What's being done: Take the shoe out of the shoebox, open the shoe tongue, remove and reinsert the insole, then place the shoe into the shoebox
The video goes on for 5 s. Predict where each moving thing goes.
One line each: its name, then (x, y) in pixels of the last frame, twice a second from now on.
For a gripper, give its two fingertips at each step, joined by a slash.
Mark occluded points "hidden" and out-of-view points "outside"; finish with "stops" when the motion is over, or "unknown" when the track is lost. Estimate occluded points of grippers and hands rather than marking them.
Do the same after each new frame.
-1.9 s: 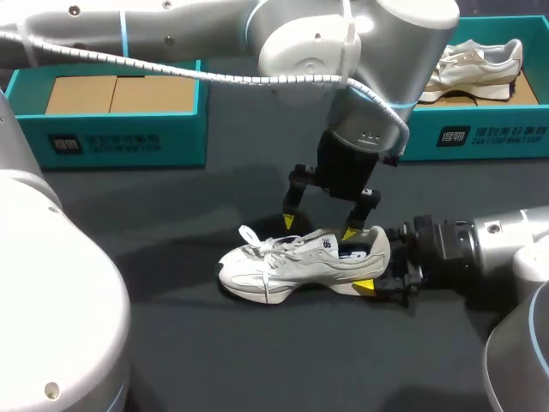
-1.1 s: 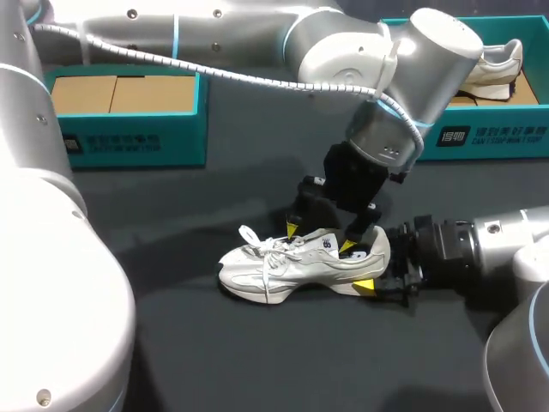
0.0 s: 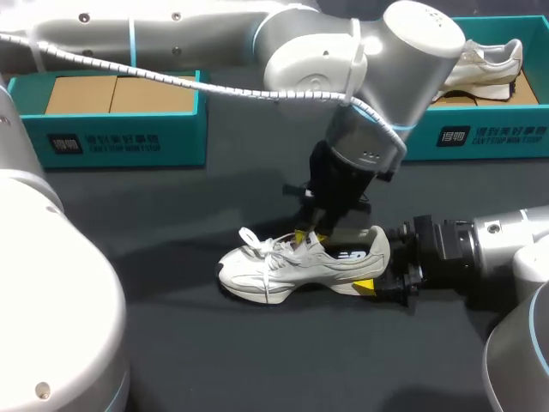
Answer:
robot's left gripper: (299, 239)/(310, 242) (291, 235)/(293, 236) (269, 233)/(271, 233) (255, 236)/(257, 236) (244, 244)/(251, 244) (235, 241)/(258, 241) (247, 218)/(270, 218) (264, 191)/(288, 194) (303, 182)/(303, 182) (313, 180)/(313, 180) (325, 201)/(325, 201)

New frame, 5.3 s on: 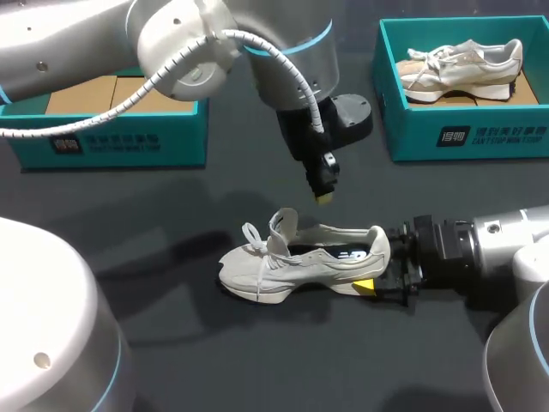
robot's left gripper: (324, 201)/(324, 201) (332, 226)/(332, 226) (334, 235)/(334, 235) (337, 238)/(337, 238) (332, 253)/(332, 253) (324, 267)/(324, 268) (317, 261)/(318, 278) (317, 264)/(319, 278) (318, 266)/(318, 268) (313, 257)/(313, 258) (308, 254)/(309, 254)

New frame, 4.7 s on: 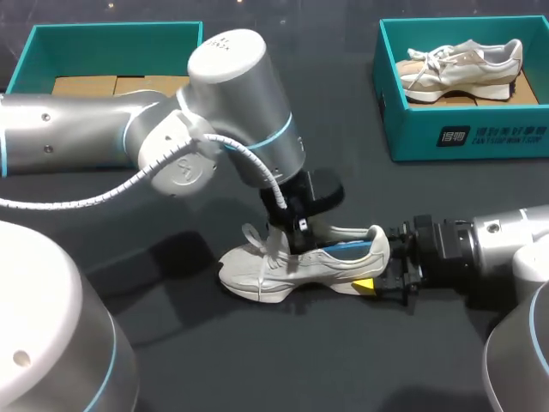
blue and black insole: (309, 255) (309, 251) (312, 247) (314, 244) (319, 242) (330, 241) (333, 243) (333, 243) (333, 243) (333, 242) (338, 235)
robot's left gripper: (312, 254)/(313, 255) (307, 249)/(308, 250) (317, 243)/(317, 244) (323, 239)/(323, 240) (322, 235)/(322, 236) (336, 228)/(339, 238) (335, 222)/(344, 249) (341, 228)/(350, 259) (346, 226)/(351, 256) (347, 230)/(351, 251) (357, 236)/(357, 238)

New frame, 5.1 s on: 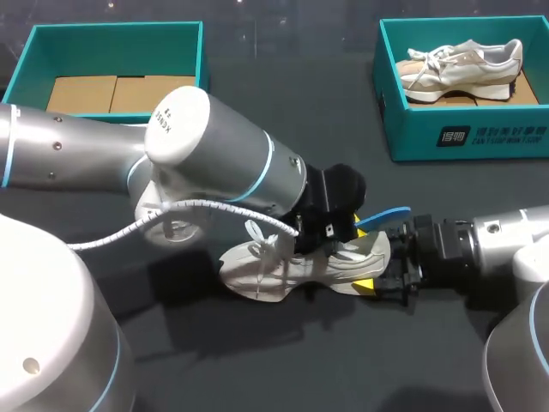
blue and black insole: (340, 233) (355, 215) (364, 196) (348, 179) (333, 161) (313, 163) (292, 170) (278, 179) (270, 186) stops
robot's left gripper: (360, 233)/(361, 235) (384, 211)/(385, 213) (389, 192)/(389, 194) (385, 160)/(385, 162) (349, 152)/(349, 154) (321, 139)/(321, 141) (299, 145)/(299, 146) (284, 156)/(284, 157) (278, 163)/(278, 165) stops
robot's right gripper: (354, 285)/(352, 249) (353, 285)/(352, 249) (353, 285)/(352, 249) (353, 285)/(352, 249) (353, 285)/(352, 249) (353, 285)/(352, 249) (353, 285)/(352, 249) (353, 285)/(352, 249) (353, 285)/(352, 249) (355, 288)/(352, 250) (375, 290)/(368, 252)

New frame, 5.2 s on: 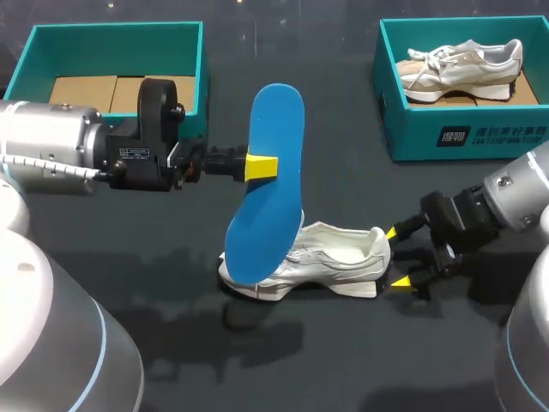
white sneaker: (305, 262) (305, 262) (305, 262) (305, 262) (305, 262) (305, 262) (305, 262) (305, 262) (308, 259) (313, 254) (318, 249)
robot's right gripper: (392, 288)/(383, 250) (415, 280)/(406, 240) (410, 274)/(400, 232) (399, 271)/(389, 228) (383, 251)/(371, 208) (355, 242)/(343, 201) (332, 248)/(323, 210) (327, 255)/(319, 218) (319, 248)/(315, 231) (319, 243)/(319, 241) (327, 237)/(327, 235)

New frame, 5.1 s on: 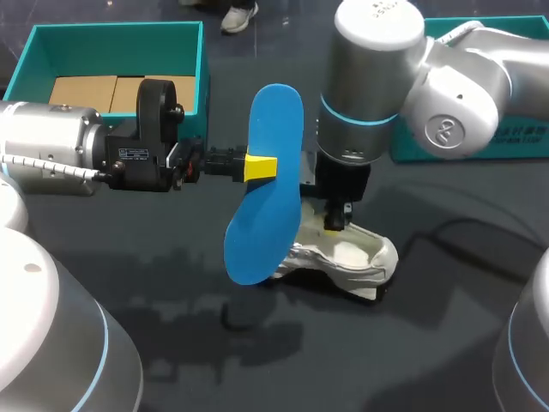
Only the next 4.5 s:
white sneaker: (319, 248) (322, 249) (325, 252) (322, 251) (313, 248) (308, 247) (308, 248) stops
robot's right gripper: (328, 235)/(328, 233) (332, 237)/(332, 235) (335, 243)/(336, 241) (337, 243)/(338, 242) (318, 238)/(320, 238) (315, 241)/(317, 241) (316, 249)/(318, 248) (318, 251)/(320, 250) (307, 247)/(330, 243) (315, 233)/(352, 226)

